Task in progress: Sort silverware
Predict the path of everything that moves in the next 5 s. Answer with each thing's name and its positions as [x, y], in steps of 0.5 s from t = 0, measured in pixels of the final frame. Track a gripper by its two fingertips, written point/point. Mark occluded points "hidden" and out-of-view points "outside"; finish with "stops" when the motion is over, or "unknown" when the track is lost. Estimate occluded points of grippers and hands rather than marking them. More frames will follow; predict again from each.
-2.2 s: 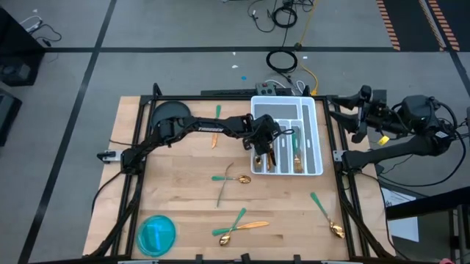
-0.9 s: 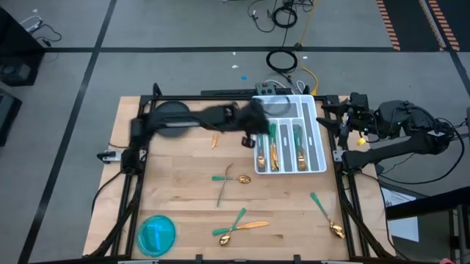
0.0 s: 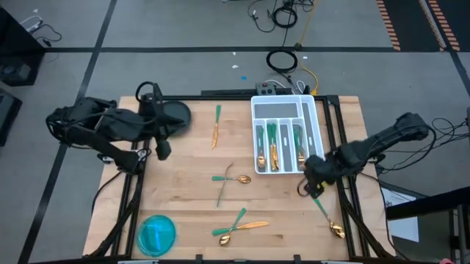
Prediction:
green-handled gold spoon: [328, 216] [328, 216] [328, 216] [328, 216] [327, 220] [309, 208] [288, 182] [272, 149] [263, 137] [257, 136] [262, 135]
robot's left gripper: [184, 121]/[186, 125] [186, 124]/[188, 128] [186, 122]/[187, 126] [186, 120]/[187, 124] [186, 120]/[187, 124] [183, 117]/[185, 121] [180, 118]/[181, 122] [179, 117]/[180, 121] [178, 116]/[180, 120] [178, 116]/[180, 120] [176, 112]/[177, 116]
robot's right gripper: [313, 191]/[322, 183] [323, 214]/[333, 208] [323, 218]/[334, 212] [325, 221]/[333, 217] [328, 223]/[329, 223] [312, 223]/[312, 223] [286, 184]/[286, 184] [271, 149]/[271, 149] [257, 138]/[257, 138] [253, 140]/[253, 140] [263, 140]/[263, 140]

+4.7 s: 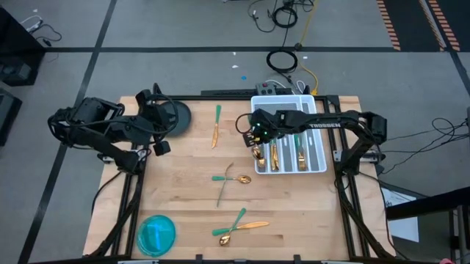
green-handled gold spoon: [254, 136] [267, 135] [267, 137] [263, 140] [262, 141] [261, 142] stops
robot's left gripper: [177, 115]/[178, 119] [175, 110]/[177, 114] [175, 107]/[176, 111] [175, 107]/[176, 111] [175, 107]/[176, 111] [175, 106]/[176, 110] [174, 106]/[176, 110] [174, 106]/[176, 110] [183, 113]/[184, 117] [201, 157]/[204, 159] [204, 171]/[209, 174]
robot's right gripper: [252, 140]/[252, 140] [266, 140]/[266, 140] [265, 144]/[265, 144] [262, 145]/[262, 145] [258, 149]/[258, 149] [258, 148]/[258, 148] [259, 148]/[259, 148] [255, 151]/[263, 149] [264, 136]/[271, 133] [305, 146]/[313, 141] [275, 181]/[273, 170]

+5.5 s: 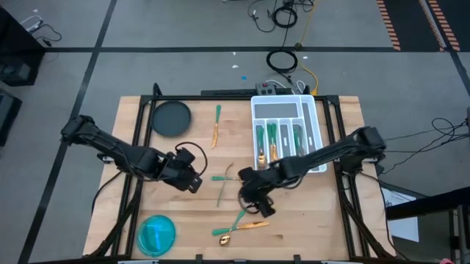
green-handled gold spoon: [233, 227] [233, 227] [233, 227] [232, 226] [238, 216] [248, 199] [258, 183] [263, 170] [265, 159] [264, 156] [257, 166]
robot's left gripper: [195, 170]/[199, 174] [189, 170]/[193, 174] [189, 169]/[193, 173] [190, 168]/[193, 173] [190, 168]/[193, 172] [189, 167]/[192, 171] [189, 165]/[193, 169] [189, 163]/[193, 167] [191, 157]/[195, 161] [197, 146]/[202, 149] [200, 148]/[204, 151]
robot's right gripper: [246, 208]/[241, 199] [233, 229]/[227, 220] [235, 228]/[229, 220] [236, 222]/[233, 219] [237, 219]/[237, 219] [244, 207]/[244, 207] [262, 178]/[262, 178] [268, 146]/[268, 146] [275, 152]/[275, 152] [281, 160]/[281, 160] [263, 188]/[263, 182]

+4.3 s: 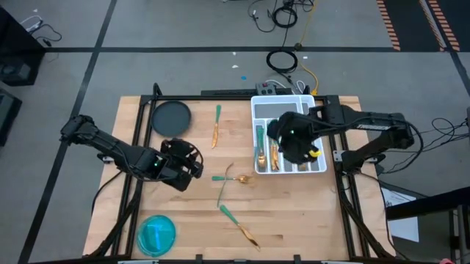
green-handled gold spoon: [267, 153] [260, 162] [252, 172] [248, 177] [248, 179] [254, 182] [257, 172] [260, 158] [263, 145] [265, 139] [266, 134]
robot's left gripper: [195, 148]/[200, 151] [198, 146]/[202, 149] [200, 150]/[205, 154] [200, 153]/[205, 157] [200, 154]/[205, 158] [200, 154]/[205, 158] [201, 155]/[205, 158] [201, 159]/[205, 163] [204, 150]/[209, 153] [229, 128]/[233, 131] [259, 126]/[260, 128]
robot's right gripper: [279, 151]/[279, 151] [269, 179]/[268, 178] [246, 194]/[248, 185] [242, 184]/[246, 177] [250, 183]/[254, 176] [258, 183]/[258, 183] [254, 193]/[254, 193] [253, 183]/[253, 183] [262, 148]/[262, 148] [264, 139]/[264, 139] [265, 140]/[265, 140]

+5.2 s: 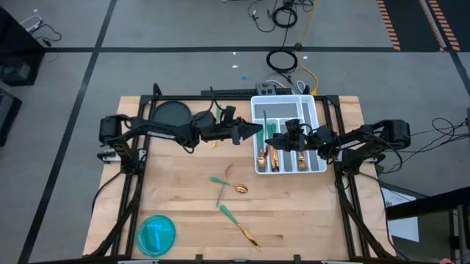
green-handled gold spoon: [266, 133] [265, 131] [263, 131] [261, 131] [260, 131] [259, 129] [258, 127] [258, 126] [258, 125] [258, 129] [260, 145]
robot's left gripper: [263, 126]/[263, 128] [263, 127]/[262, 130] [263, 128]/[261, 130] [263, 129]/[261, 132] [263, 129]/[260, 133] [262, 132]/[261, 133] [262, 127]/[262, 127] [262, 118]/[262, 118] [258, 123]/[258, 123] [262, 131]/[262, 131] [263, 147]/[263, 147]
robot's right gripper: [265, 140]/[265, 140] [265, 136]/[265, 136] [262, 137]/[262, 137] [262, 137]/[262, 137] [259, 136]/[259, 136] [258, 136]/[258, 136] [259, 130]/[257, 129] [262, 128]/[257, 128] [280, 136]/[278, 136] [308, 130]/[309, 127] [311, 131]/[313, 128]

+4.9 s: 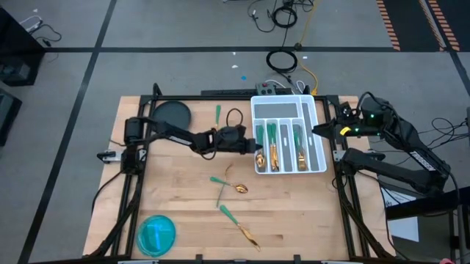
robot's left gripper: [263, 146]/[263, 146] [262, 145]/[262, 145] [263, 143]/[264, 143] [263, 143]/[264, 144] [237, 141]/[238, 142] [217, 166]/[218, 166] [213, 126]/[215, 126] [216, 107]/[220, 106] [216, 114]/[222, 115] [214, 116]/[220, 117] [215, 121]/[221, 122]
robot's right gripper: [311, 131]/[313, 128] [311, 131]/[313, 127] [311, 131]/[313, 127] [311, 132]/[312, 128] [313, 144]/[314, 138] [306, 143]/[311, 137] [300, 142]/[305, 136] [299, 141]/[304, 135] [295, 137]/[300, 132] stops

